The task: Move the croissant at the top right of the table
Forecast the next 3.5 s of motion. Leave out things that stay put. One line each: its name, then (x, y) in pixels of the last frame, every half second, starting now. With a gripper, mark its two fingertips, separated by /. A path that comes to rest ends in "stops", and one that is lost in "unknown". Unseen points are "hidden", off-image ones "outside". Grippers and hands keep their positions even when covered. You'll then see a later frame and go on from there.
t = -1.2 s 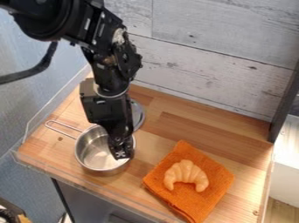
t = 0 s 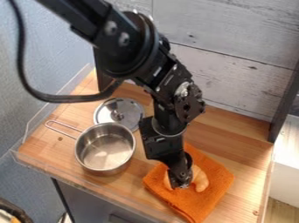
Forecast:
toy croissant: (186, 175) (188, 175) (189, 176) (188, 172) (202, 146) (218, 122) (226, 128) (235, 133)
black robot gripper: (182, 187)/(185, 168) (190, 185)/(189, 169) (194, 185)/(190, 170) (192, 180)/(189, 166) (206, 153)/(202, 140) (221, 128)/(218, 116) (230, 134)/(227, 122) (239, 139)/(236, 127)

